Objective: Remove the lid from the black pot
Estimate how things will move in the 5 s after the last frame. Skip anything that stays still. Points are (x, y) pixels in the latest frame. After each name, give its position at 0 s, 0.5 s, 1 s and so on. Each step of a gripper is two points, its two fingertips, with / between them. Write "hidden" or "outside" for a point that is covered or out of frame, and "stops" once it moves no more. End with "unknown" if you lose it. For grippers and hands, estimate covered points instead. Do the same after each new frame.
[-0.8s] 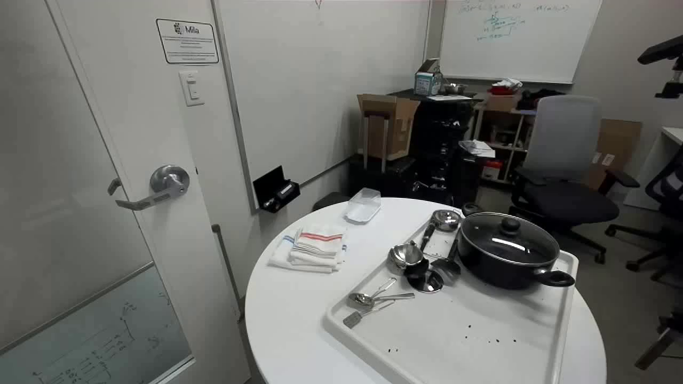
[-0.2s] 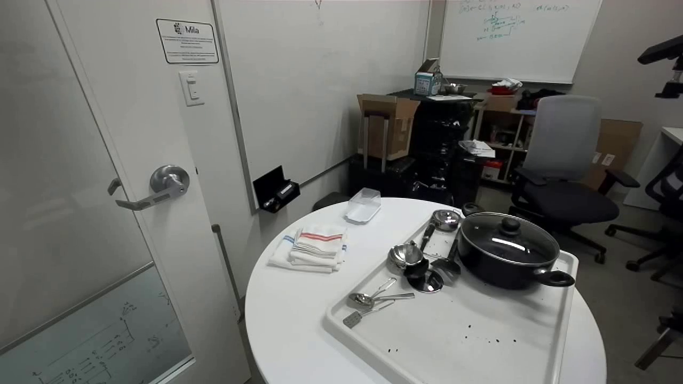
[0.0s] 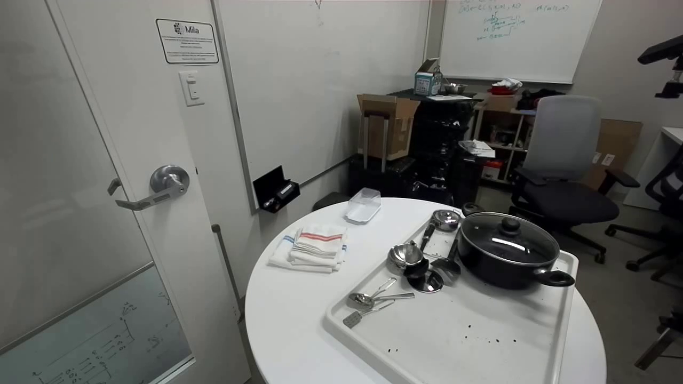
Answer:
gripper: outside outside (628, 100)/(625, 102) (581, 130)/(570, 133) (555, 159)/(540, 165) (540, 178)/(522, 184) (534, 192)/(514, 198) (529, 206)/(507, 213) (526, 217)/(505, 225) (522, 221)/(502, 229) (515, 225)/(502, 230)

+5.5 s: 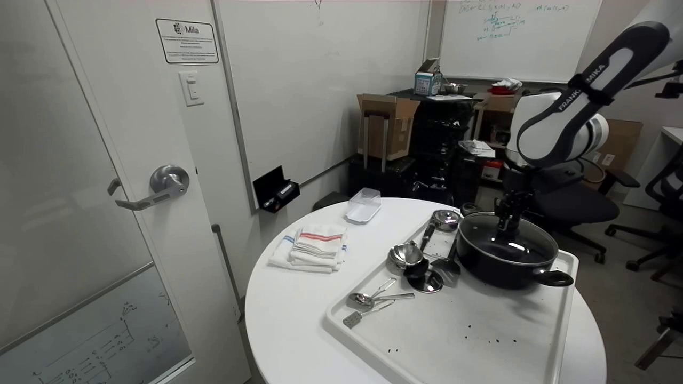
glass lid with black knob: (508, 237) (509, 229) (512, 227) (516, 249) (517, 283) (507, 301) (493, 313) (479, 325) stops
gripper: (514, 224)/(503, 229) (515, 217)/(504, 222) (517, 211)/(507, 216) (518, 228)/(511, 238) (514, 259)/(512, 273) (510, 284)/(511, 303) (500, 301)/(501, 319) (478, 302)/(480, 320) (477, 302)/(479, 319) (480, 304)/(482, 321) (483, 295)/(488, 323)

